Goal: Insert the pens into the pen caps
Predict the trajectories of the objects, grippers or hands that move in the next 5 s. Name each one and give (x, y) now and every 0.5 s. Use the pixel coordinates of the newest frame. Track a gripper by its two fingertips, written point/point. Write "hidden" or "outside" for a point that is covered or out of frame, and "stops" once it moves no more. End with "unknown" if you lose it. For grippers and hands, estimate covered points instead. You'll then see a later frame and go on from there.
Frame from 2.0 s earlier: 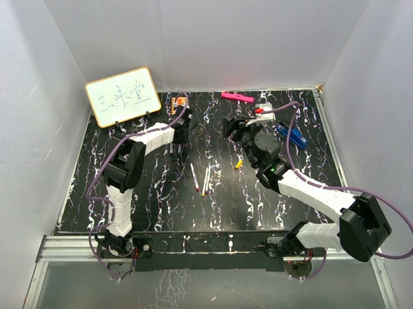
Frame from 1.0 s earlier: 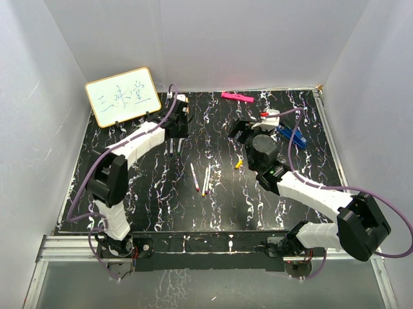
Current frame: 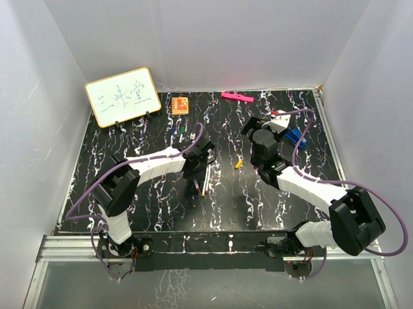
white pen with red end: (194, 177) (194, 177) (194, 177) (192, 178) (192, 177) (191, 177) (191, 177) (185, 173) (189, 158) (196, 157) (199, 157)
robot's left gripper: (194, 178)/(200, 179) (193, 179)/(199, 179) (194, 180)/(198, 180) (190, 185)/(194, 185) (189, 184)/(194, 184) (189, 184)/(191, 184) (189, 184)/(190, 184) (184, 179)/(185, 179) (188, 163)/(188, 163) (192, 164)/(193, 165) (197, 163)/(198, 163)
robot's right gripper: (251, 119)/(269, 126) (248, 119)/(265, 125) (247, 120)/(263, 125) (247, 120)/(264, 126) (247, 122)/(264, 127) (247, 123)/(264, 128) (249, 130)/(264, 135) (255, 144)/(269, 150) (254, 156)/(268, 162) (254, 158)/(262, 162) (252, 162)/(259, 165)

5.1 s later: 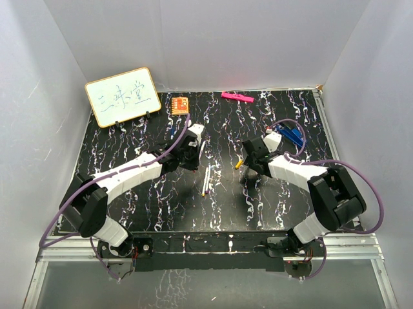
white pen with red end: (199, 156) (200, 157) (200, 157) (200, 158) (199, 159) (199, 158) (199, 157) (200, 157) (208, 156) (218, 156) (222, 156)
red pen cap: hidden hidden hidden hidden hidden (256, 166) (254, 165) (253, 165) hidden (234, 128) (229, 125)
robot's left gripper: (197, 163)/(198, 163) (197, 164)/(198, 164) (197, 164)/(198, 164) (197, 165)/(198, 165) (197, 166)/(198, 166) (197, 165)/(198, 165) (196, 164)/(197, 164) (198, 162)/(199, 162) (207, 165)/(208, 166) (220, 163)/(221, 163) (222, 165)/(223, 165)
robot's right gripper: (252, 162)/(259, 165) (253, 163)/(260, 166) (256, 162)/(262, 166) (257, 162)/(263, 165) (255, 161)/(260, 163) (257, 161)/(259, 162) (256, 162)/(257, 162) (250, 144)/(251, 144) (240, 127)/(241, 127) (233, 122)/(234, 122) (230, 119)/(231, 119)

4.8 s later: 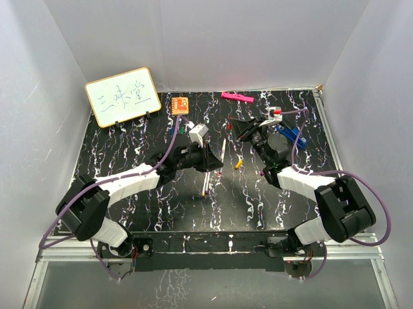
white pen with red end: (223, 156) (222, 157) (222, 157) (221, 156) (221, 156) (221, 156) (221, 156) (220, 156) (218, 156) (213, 154) (206, 140)
red pen cap: (230, 124) (227, 127) (225, 130) (225, 132) (224, 133) (223, 134) (223, 136) (221, 139) (217, 140) (212, 139) (200, 128)
robot's left gripper: (222, 163)/(223, 164) (222, 164)/(223, 165) (221, 164)/(222, 164) (221, 163)/(222, 163) (221, 163)/(222, 163) (221, 163)/(222, 163) (221, 162)/(221, 162) (221, 161)/(222, 161) (218, 159)/(219, 159) (213, 158)/(214, 158) (203, 136)/(204, 136)
robot's right gripper: (232, 119)/(232, 119) (228, 122)/(229, 122) (227, 125)/(227, 125) (226, 125)/(227, 125) (226, 127)/(226, 127) (225, 128)/(225, 128) (225, 129)/(225, 129) (221, 134)/(222, 134) (217, 135)/(217, 135) (213, 136)/(214, 136) (206, 158)/(206, 158)

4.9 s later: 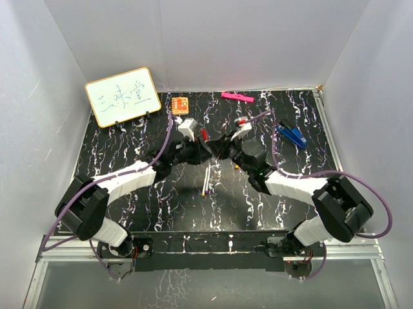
white pen with red end: (209, 148) (198, 119) (198, 131) (204, 143) (209, 151) (209, 151) (210, 151) (212, 149) stops
red pen cap: (204, 135) (188, 110) (190, 120) (197, 131) (203, 138) (204, 138) (204, 137) (209, 134) (213, 132) stops
robot's left gripper: (210, 153)/(211, 153) (201, 123)/(202, 123) (199, 134)/(200, 134) (210, 152)/(210, 153) (212, 157)/(212, 158) (213, 158)/(213, 158) (213, 157)/(214, 157) (213, 156)/(213, 157) (212, 152)/(214, 153) (215, 154)/(216, 154) (215, 155)/(216, 155)
robot's right gripper: (207, 142)/(208, 142) (208, 170)/(208, 170) (217, 150)/(218, 150) (214, 130)/(220, 129) (210, 127)/(216, 125) (202, 132)/(208, 129) (202, 136)/(206, 134) (208, 133)/(209, 133) stops

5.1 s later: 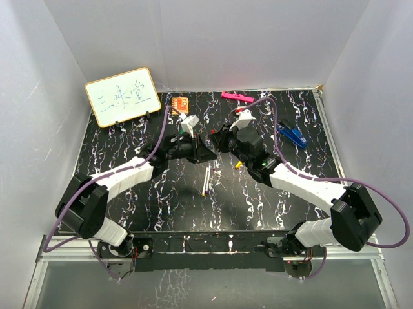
white pen with red end: (214, 151) (210, 152) (203, 148) (194, 146) (188, 141) (187, 143) (190, 144) (192, 145) (192, 145) hidden (192, 145)
red pen cap: (213, 135) (208, 136) (202, 133) (191, 131) (187, 127) (189, 128) (192, 132) (194, 134) (195, 134) hidden (195, 134)
robot's left gripper: (215, 155)/(216, 155) (211, 155)/(212, 155) (207, 154)/(208, 154) (194, 147)/(195, 147) (189, 147)/(190, 147) (188, 145)/(189, 145) (189, 147)/(190, 147) (189, 146)/(193, 146) (189, 138)/(195, 138) (198, 160)/(204, 162) (199, 177)/(205, 179)
robot's right gripper: (211, 135)/(211, 135) (207, 138)/(207, 138) (204, 138)/(204, 138) (200, 139)/(210, 137) (215, 116)/(229, 115) (221, 119)/(235, 119) (221, 119)/(235, 119) (221, 119)/(235, 119) (228, 119)/(247, 121) (246, 118)/(263, 124) (257, 124)/(272, 132)

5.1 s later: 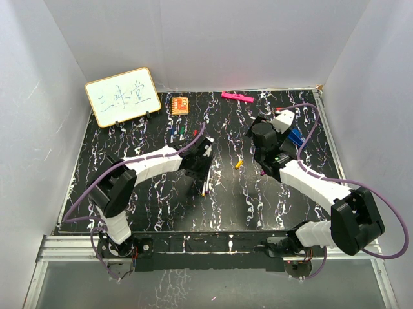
white pen with yellow end: (205, 182) (205, 182) (199, 181) (197, 180) (196, 180) (196, 180) (196, 180) (195, 179) (194, 179) (181, 176) (179, 172)
robot's left gripper: (200, 178)/(206, 179) (200, 178)/(206, 180) (200, 179)/(206, 181) (194, 182)/(200, 184) (192, 183)/(197, 185) (196, 176)/(200, 178) (194, 177)/(197, 179) (194, 180)/(195, 180) (194, 180)/(194, 180) (182, 176)/(182, 176) (179, 171)/(179, 171)
robot's right gripper: (257, 125)/(271, 132) (254, 126)/(269, 132) (253, 126)/(268, 132) (253, 126)/(268, 132) (253, 127)/(268, 134) (253, 127)/(268, 134) (253, 128)/(267, 135) (252, 130)/(267, 136) (252, 138)/(264, 143) (245, 160)/(254, 162) (241, 161)/(248, 163)

